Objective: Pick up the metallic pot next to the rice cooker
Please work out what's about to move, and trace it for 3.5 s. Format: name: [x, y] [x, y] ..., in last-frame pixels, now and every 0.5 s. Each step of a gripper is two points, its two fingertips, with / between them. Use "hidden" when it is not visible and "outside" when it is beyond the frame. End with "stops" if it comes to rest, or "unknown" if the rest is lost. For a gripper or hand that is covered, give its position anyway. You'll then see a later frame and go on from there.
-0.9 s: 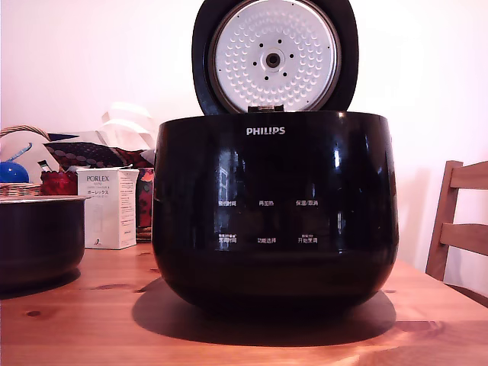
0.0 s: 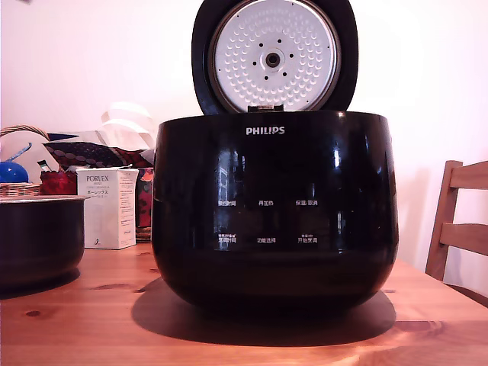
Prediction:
dark metallic pot: [37, 242] [37, 242] [37, 242] [37, 242] [37, 242] [37, 241] [35, 229] [29, 197]
black robot gripper: outside outside outside outside [5, 236]/[10, 222] [9, 242]/[14, 235] [5, 235]/[9, 229] outside

